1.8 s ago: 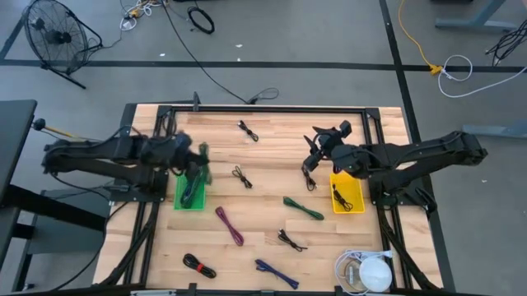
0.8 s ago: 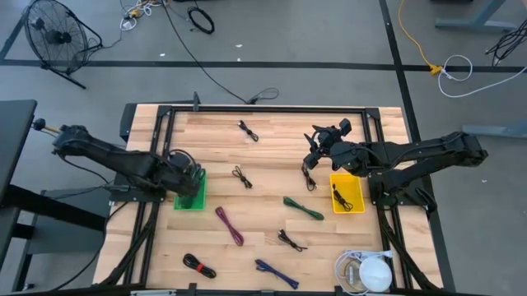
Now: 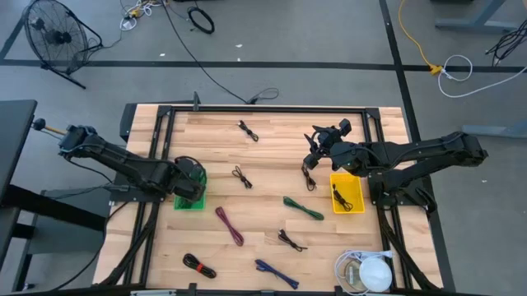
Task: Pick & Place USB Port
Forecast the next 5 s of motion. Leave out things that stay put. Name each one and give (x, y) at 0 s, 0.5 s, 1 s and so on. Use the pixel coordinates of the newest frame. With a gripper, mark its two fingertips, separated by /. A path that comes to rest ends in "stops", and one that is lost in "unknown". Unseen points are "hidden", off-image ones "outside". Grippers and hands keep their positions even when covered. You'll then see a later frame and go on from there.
black USB cable: (248, 131) (248, 131) (248, 131) (248, 131) hidden hidden hidden hidden hidden (262, 150) (271, 154)
robot's left gripper: (186, 183)/(191, 185) (193, 159)/(199, 165) (213, 137)/(218, 144) (247, 134)/(248, 141) (254, 130)/(253, 137) (253, 133)/(251, 140) (250, 134)/(249, 137) (251, 133)/(251, 133) (255, 131)/(255, 131) (262, 148)/(262, 148) (272, 154)/(272, 154)
robot's right gripper: (304, 134)/(312, 127) (297, 144)/(304, 135) (272, 143)/(277, 136) (266, 156)/(269, 148) (265, 169)/(267, 160) (265, 173)/(268, 163) (264, 172)/(267, 163) (265, 169)/(268, 160) (267, 166)/(271, 156) (269, 158)/(273, 149) (267, 158)/(271, 149)

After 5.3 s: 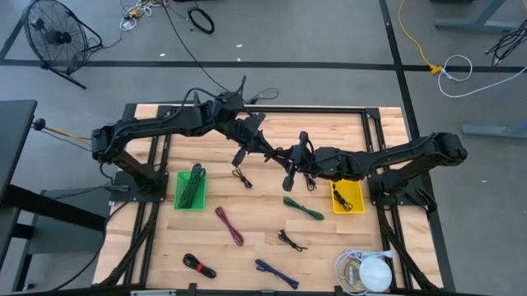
black USB cable: (273, 155) (289, 156) (326, 180) (342, 191) stops
robot's left gripper: (274, 155)/(274, 155) (261, 151)/(260, 153) (243, 153)/(242, 154) (237, 154)/(237, 155) (235, 143)/(235, 143) (236, 143)/(236, 144) (236, 143)/(236, 144) (240, 147)/(240, 148) stops
robot's right gripper: (269, 153)/(270, 152) (286, 157)/(287, 156) (326, 182)/(327, 181) (348, 195)/(349, 194) (352, 198)/(352, 198) (351, 193)/(352, 193) (349, 196)/(356, 192) (334, 183)/(342, 177) (313, 177)/(320, 170) (308, 182)/(314, 176) (306, 184)/(312, 177)

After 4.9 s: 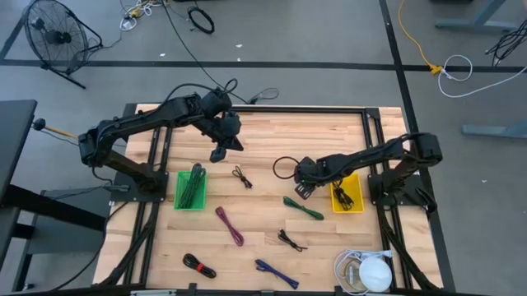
robot's left gripper: (242, 149)/(242, 150) (242, 149)/(242, 150) (242, 150)/(242, 150) (242, 150)/(242, 150) (242, 150)/(242, 150) (242, 150)/(242, 150) (237, 162)/(237, 162) (242, 178)/(241, 179) (248, 176)/(242, 183) (247, 174)/(241, 181) (245, 177)/(245, 177)
robot's right gripper: (305, 184)/(312, 177) (308, 182)/(309, 182) (317, 176)/(317, 176) (347, 185)/(347, 185) (354, 188)/(354, 188) (351, 190)/(355, 188) (341, 178)/(348, 174) (327, 172)/(333, 168) (320, 174)/(326, 169) stops

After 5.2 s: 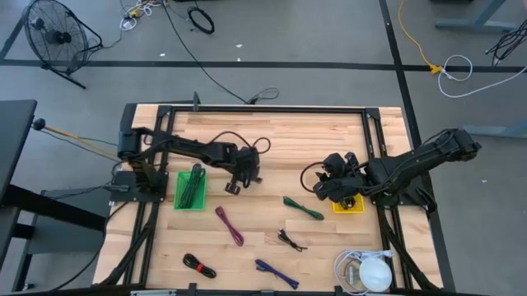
black USB cable: (250, 174) (255, 148) (259, 142) (261, 150) (264, 158) (264, 160) (264, 159) hidden hidden hidden (340, 191)
robot's left gripper: (249, 177)/(249, 177) (259, 149)/(259, 150) (258, 144)/(257, 144) (264, 156)/(264, 157) (265, 161)/(265, 161) (266, 162)/(266, 162) (266, 160)/(266, 162) (266, 161)/(265, 165) stops
robot's right gripper: (316, 173)/(322, 168) (314, 169)/(320, 164) (296, 159)/(301, 153) (273, 164)/(276, 156) (265, 163)/(267, 155) (263, 160)/(266, 152) (261, 156)/(261, 155) (270, 155)/(271, 154) (309, 171)/(310, 170) (335, 184)/(335, 183) (343, 188)/(343, 187)

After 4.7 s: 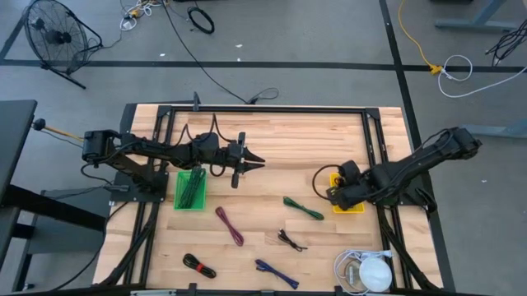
green coiled cable: (303, 208) (303, 208) (303, 208) (303, 208) (303, 208) (303, 207) (296, 193) (286, 161) (275, 155) (267, 154) (254, 155)
robot's left gripper: (265, 161)/(265, 165) (265, 162)/(265, 166) (265, 161)/(265, 165) (265, 160)/(265, 164) (265, 161)/(265, 165) (265, 161)/(265, 165) (265, 160)/(265, 164) (266, 152)/(265, 157) (266, 148)/(265, 157) (267, 146)/(265, 156) (266, 152)/(266, 153)
robot's right gripper: (340, 186)/(341, 186) (340, 192)/(342, 191) (333, 191)/(342, 186) (310, 206)/(315, 200) (304, 212)/(308, 206) (303, 213)/(307, 208) (297, 197)/(297, 197) (288, 160)/(288, 160) (272, 158)/(273, 158) (266, 157)/(266, 156) (263, 157)/(264, 157)

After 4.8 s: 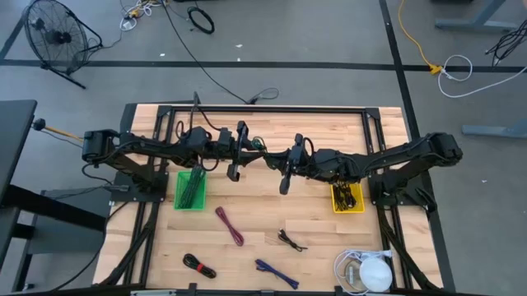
green coiled cable: (264, 153) (242, 158) (220, 163) (200, 169) (190, 177) (193, 182) stops
robot's left gripper: (267, 149)/(266, 154) (267, 152)/(267, 153) (243, 153)/(243, 154) (202, 165)/(203, 165) (192, 174)/(192, 175) (193, 179)/(194, 180) (191, 180)/(196, 183) (207, 209)/(207, 216) (202, 243)/(200, 250) (195, 262)/(192, 268) (195, 262)/(192, 267)
robot's right gripper: (264, 156)/(264, 156) (264, 160)/(267, 153) (285, 154)/(290, 146) (287, 150)/(292, 143) stops

